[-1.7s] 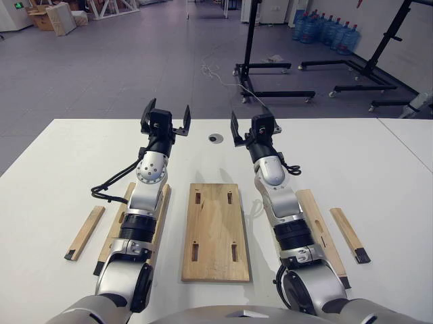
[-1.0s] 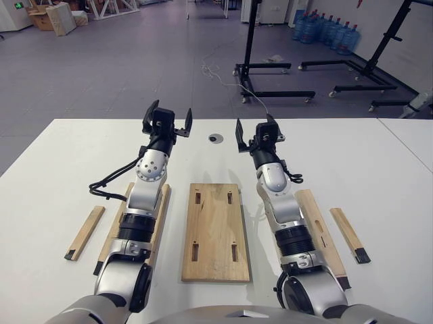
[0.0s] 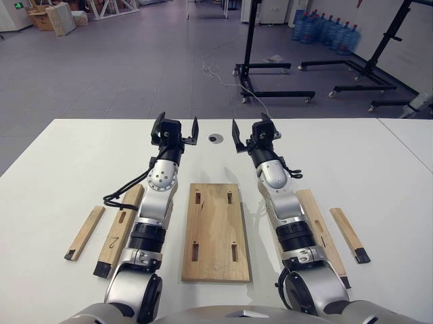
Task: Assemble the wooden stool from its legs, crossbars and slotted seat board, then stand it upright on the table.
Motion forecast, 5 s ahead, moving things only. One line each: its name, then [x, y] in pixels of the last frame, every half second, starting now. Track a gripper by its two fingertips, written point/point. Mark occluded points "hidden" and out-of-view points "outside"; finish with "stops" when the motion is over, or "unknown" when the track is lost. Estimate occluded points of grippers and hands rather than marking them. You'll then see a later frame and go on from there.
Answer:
short wooden crossbar: [349, 234] [349, 234] [349, 234] [348, 236] [346, 238] [280, 178] [214, 117] [206, 125] [200, 132] [201, 134] [204, 134]
left gripper: [164, 112]/[196, 117] [161, 119]/[193, 123] [158, 126]/[190, 129] [153, 129]/[186, 130] [149, 130]/[181, 130] [172, 128]/[198, 126] [194, 126]/[214, 122] [197, 125]/[212, 121] [200, 124]/[209, 121] [201, 126]/[209, 123] [204, 126]/[212, 124]
right gripper: [233, 119]/[262, 113] [273, 160]/[302, 155] [313, 201]/[342, 197] [335, 230]/[358, 227] [346, 251]/[357, 248] [282, 194]/[292, 188] [219, 136]/[227, 127] [212, 144]/[220, 134] [206, 150]/[214, 140] [207, 152]/[215, 142] [210, 151]/[217, 142]

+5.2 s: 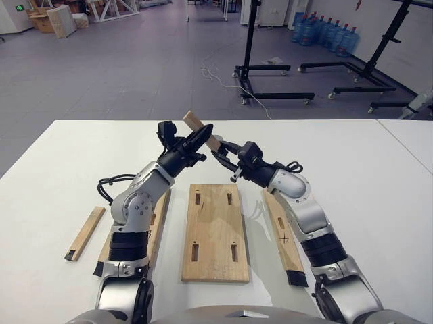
short wooden crossbar: [205, 134] [204, 134] [173, 131] [142, 163] [123, 189] [117, 197] [115, 202] [117, 201] [120, 200] stops
left gripper: [205, 126]/[213, 124] [204, 127]/[212, 125] [170, 124]/[179, 121] [142, 156]/[150, 154] [125, 181]/[133, 181] [120, 190]/[127, 190] [117, 195]/[124, 195] [119, 195]/[126, 195] [122, 194]/[129, 194] [125, 196]/[132, 195] [126, 206]/[134, 208]
right gripper: [211, 151]/[219, 141] [210, 151]/[218, 141] [218, 155]/[233, 141] [245, 139]/[269, 131] [270, 124]/[299, 122] [277, 123]/[307, 122] [275, 124]/[305, 123] [276, 125]/[306, 124] [276, 125]/[306, 125] [274, 126]/[304, 125] [271, 125]/[301, 124]

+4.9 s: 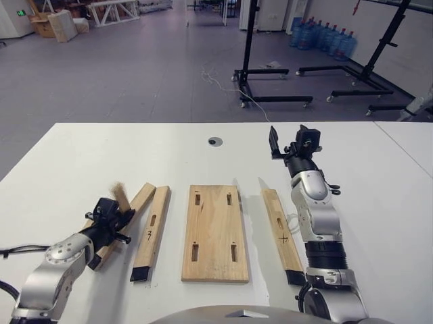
short wooden crossbar: [122, 200] [116, 200] [115, 200] [118, 200] [118, 200] [120, 198] [121, 198] [121, 198] [121, 198] [117, 194] [106, 181]
wooden leg marked 2: [122, 225] [119, 226] [118, 226] [118, 226] [118, 226] [121, 223] [121, 223] [121, 223] [121, 223] [119, 219] [111, 205]
left gripper: [128, 209]/[135, 210] [117, 196]/[127, 199] [105, 167]/[119, 170] [109, 149]/[126, 154] [122, 178]/[137, 182] [122, 149]/[139, 153] [84, 201]/[99, 207] [108, 218]/[121, 226] [113, 211]/[133, 223] [111, 215]/[130, 227] [100, 206]/[118, 212]

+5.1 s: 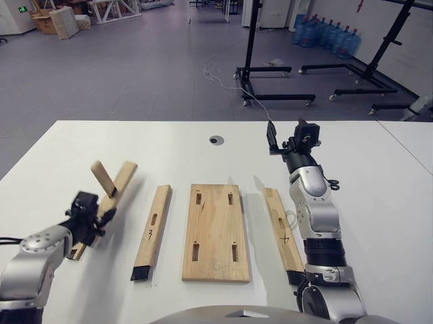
short wooden crossbar: [104, 179] [137, 104] [176, 121] [177, 124] [189, 138] [201, 153] [211, 166] [209, 170] [209, 164] [213, 162] [213, 161]
wooden leg marked 2: [110, 202] [179, 122] [219, 142] [220, 143] [229, 151] [239, 158] [246, 165] [244, 167] [242, 162] stops
left gripper: [98, 205]/[116, 209] [166, 134]/[183, 140] [201, 153]/[212, 165] [202, 155]/[214, 167] [193, 161]/[205, 171] [183, 167]/[195, 174] [173, 171]/[186, 176] [164, 171]/[177, 174] [164, 173]/[177, 175] stops
right gripper: [269, 120]/[300, 119] [235, 117]/[242, 108] [219, 115]/[212, 107] [230, 97]/[225, 95] [233, 117]/[229, 109] [235, 137]/[234, 124] [237, 153]/[237, 137] [235, 157]/[235, 142] [235, 149]/[235, 136] [243, 150]/[244, 128] [244, 147]/[247, 122]

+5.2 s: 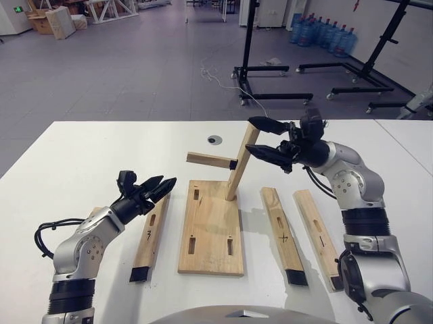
wooden leg marked 1: [321, 238] [321, 238] [321, 238] [319, 237] [282, 216] [222, 182] [188, 168] [183, 170] [164, 153] [158, 155] [168, 162]
left gripper: [164, 176]/[177, 178] [156, 178]/[172, 180] [127, 186]/[148, 183] [137, 183]/[159, 182] [153, 177]/[175, 181] [172, 168]/[195, 180] [191, 163]/[208, 180] [194, 157]/[201, 173] [173, 143]/[182, 154] [167, 147]/[175, 159] [177, 154]/[182, 168]
right gripper: [245, 146]/[248, 119] [298, 118]/[324, 116] [304, 229]/[336, 221] [307, 234]/[328, 229] [278, 224]/[292, 214] [229, 203]/[237, 185] [201, 197]/[206, 172] [206, 204]/[208, 180] [213, 195]/[212, 172] [227, 166]/[227, 141] [230, 145]/[232, 121]

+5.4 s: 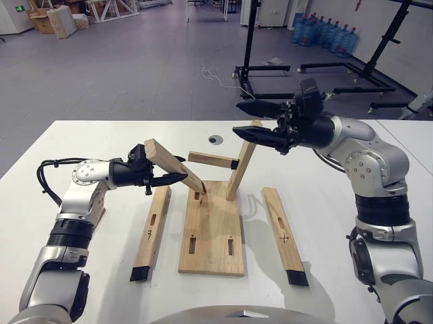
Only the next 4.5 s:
short wooden crossbar: [212, 161] [206, 159] [208, 161] [207, 160] [205, 158] [203, 158] [201, 159] [198, 159] stops
wooden leg marked 2: [244, 161] [237, 158] [237, 159] [236, 157] [235, 156] [232, 155] [229, 154] [226, 153] stops
wooden leg marked 1: [175, 167] [170, 166] [173, 169] [173, 167] [173, 165] [172, 164] [170, 164] [168, 165] stops
left gripper: [185, 159]/[188, 176] [180, 159]/[183, 175] [183, 163]/[186, 178] [183, 160]/[187, 173] [183, 156]/[187, 169] [181, 155]/[186, 167] [178, 155]/[183, 166] [175, 155]/[180, 166] stops
right gripper: [232, 128]/[235, 105] [229, 135]/[231, 110] [230, 109]/[238, 87] [230, 119]/[237, 97] [230, 130]/[236, 108] [230, 135]/[235, 113] [231, 138]/[234, 114] [232, 141]/[232, 115] [232, 143]/[231, 117] [233, 145]/[231, 118]

